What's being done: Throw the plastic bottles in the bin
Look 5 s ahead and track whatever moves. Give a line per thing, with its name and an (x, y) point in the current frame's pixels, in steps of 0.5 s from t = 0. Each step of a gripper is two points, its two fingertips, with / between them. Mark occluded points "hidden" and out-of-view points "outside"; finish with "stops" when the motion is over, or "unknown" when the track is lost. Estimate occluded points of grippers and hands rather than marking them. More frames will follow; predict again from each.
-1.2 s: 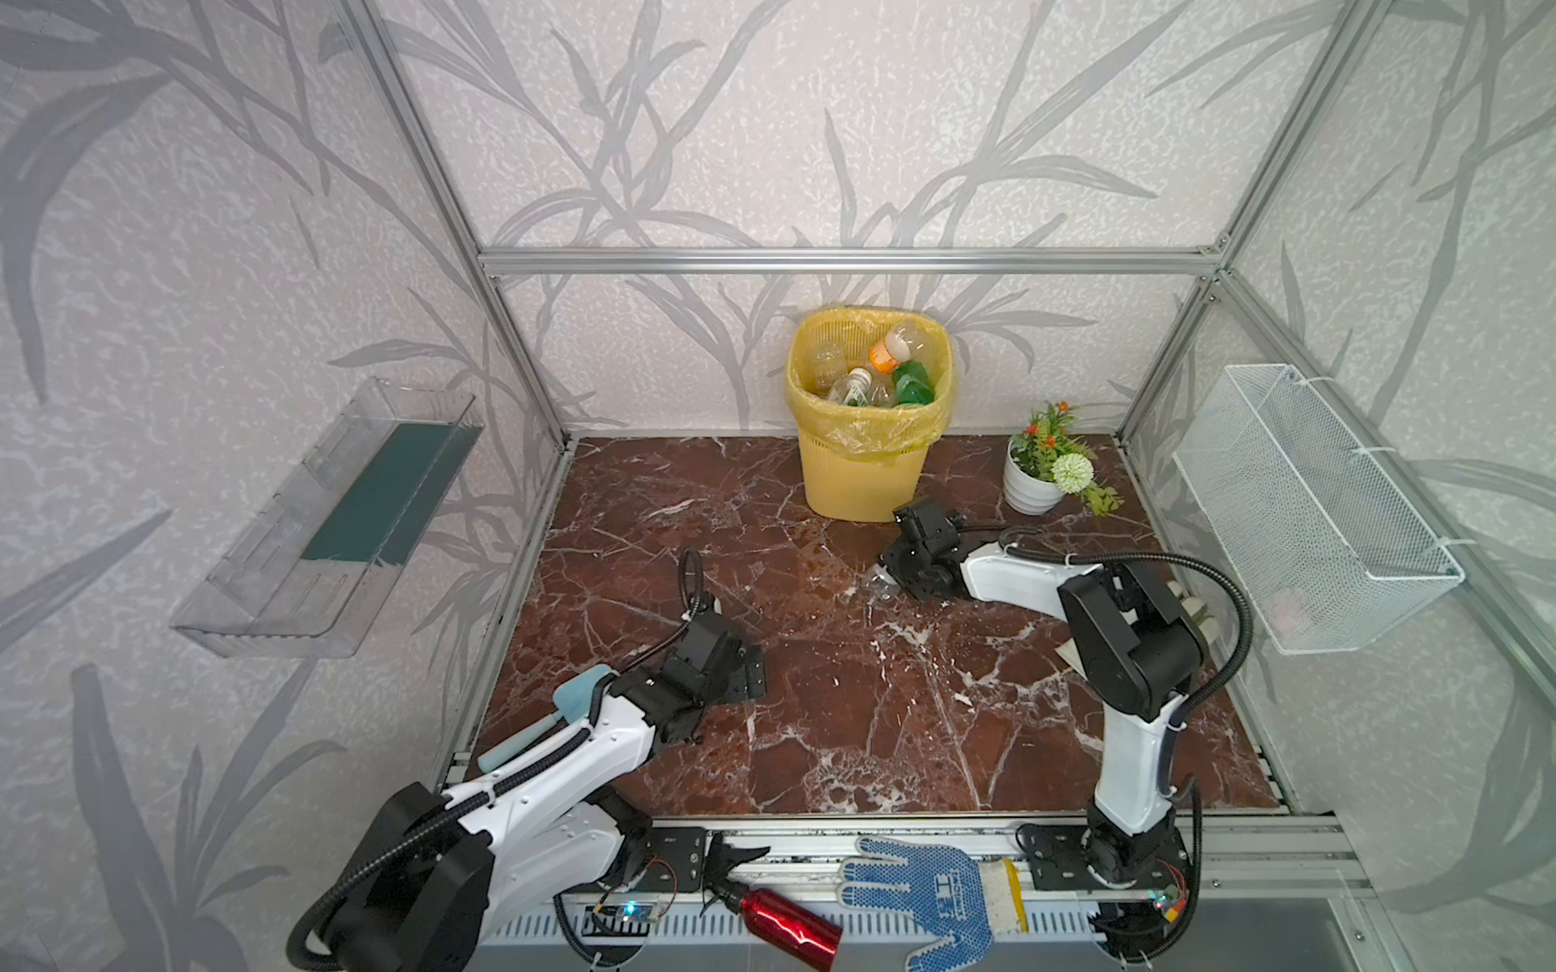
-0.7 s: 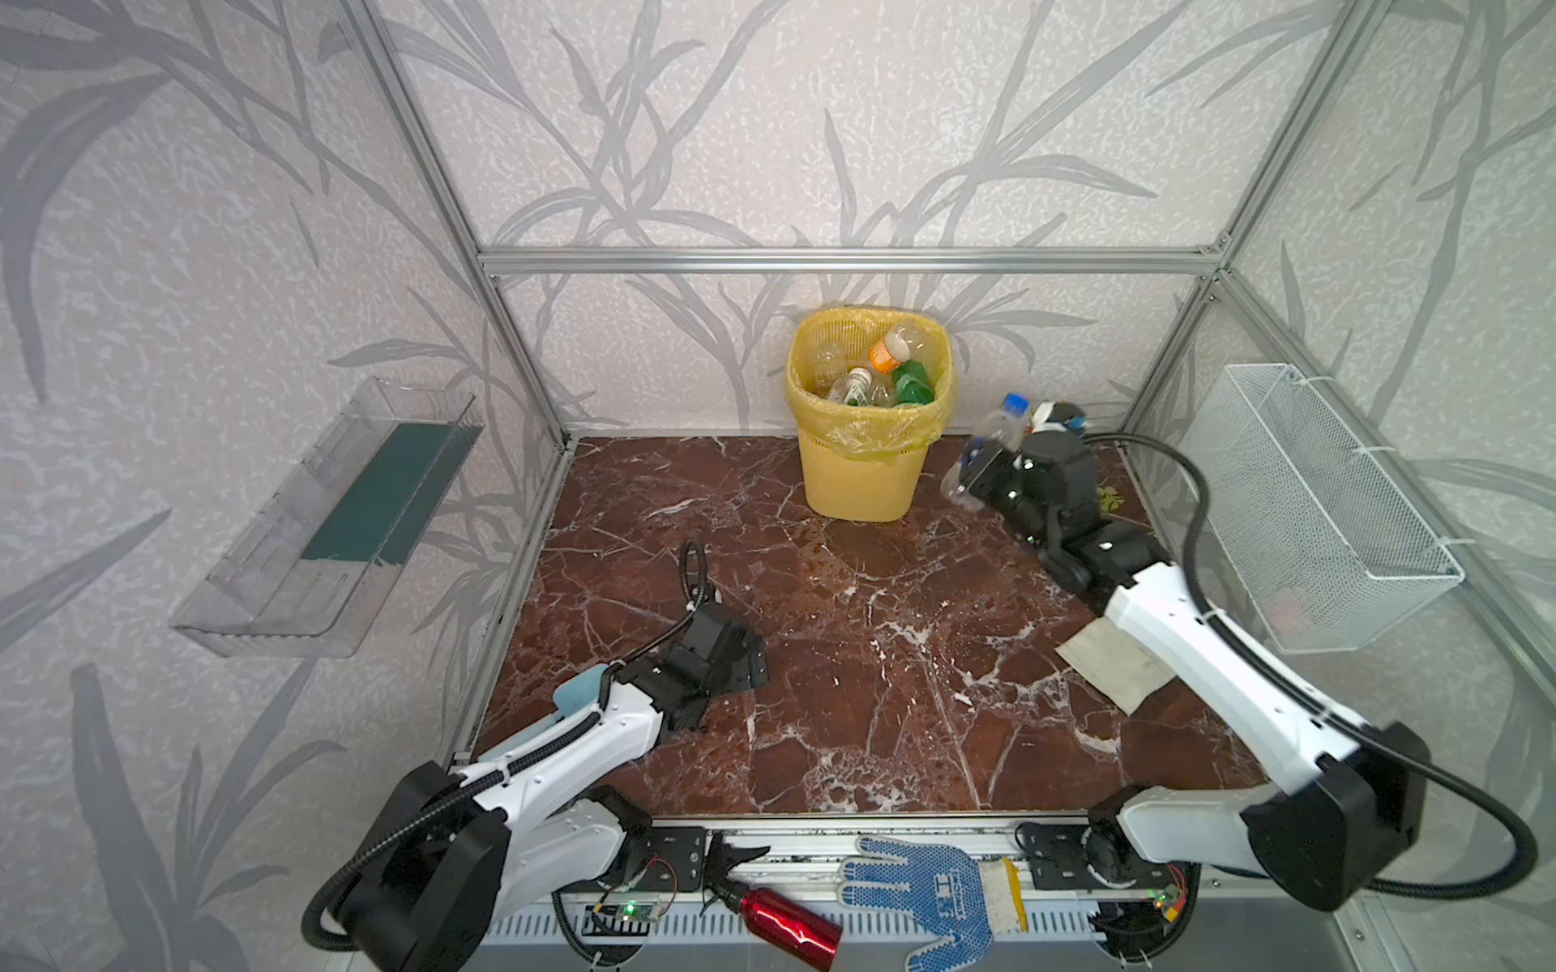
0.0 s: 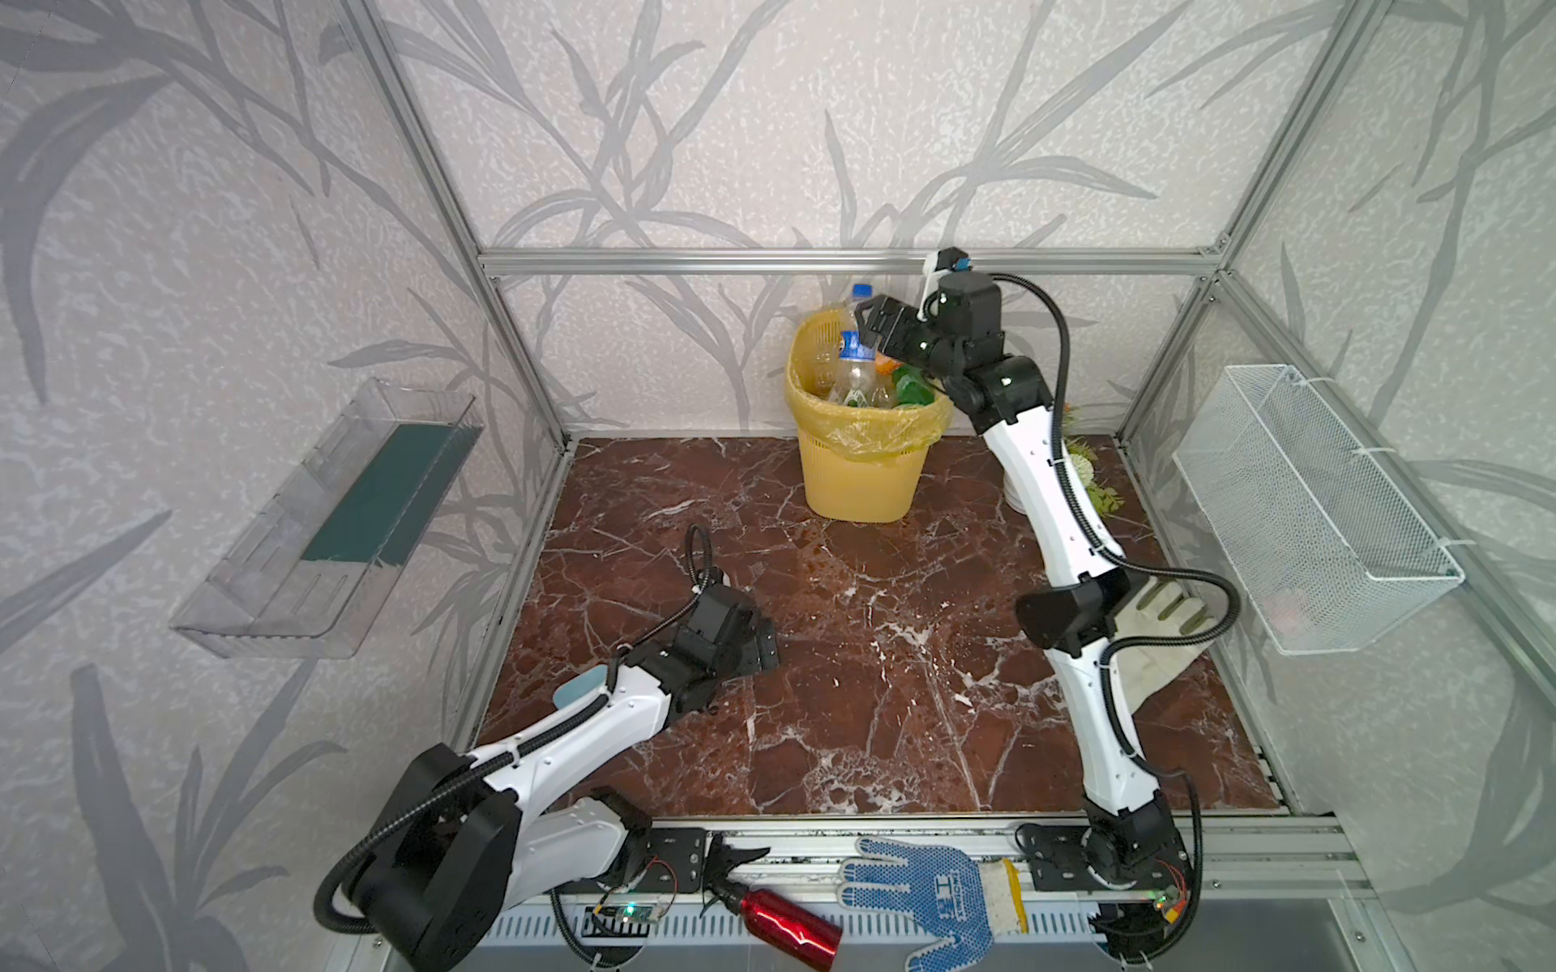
left gripper: (768, 625)/(773, 666) (762, 625)/(768, 666) (756, 625)/(763, 666) (744, 620)/(755, 660) (728, 614)/(745, 652) (697, 596)/(724, 631) (666, 578)/(703, 610) (625, 586)/(678, 603) (600, 573)/(661, 578) (608, 564)/(671, 566) (610, 561)/(673, 564)
right gripper: (863, 338)/(858, 304) (890, 346)/(885, 306) (917, 355)/(912, 309) (921, 405)/(909, 361) (931, 461)/(915, 420) (965, 544)/(956, 503) (999, 627)/(997, 586) (994, 603)/(994, 561) stops

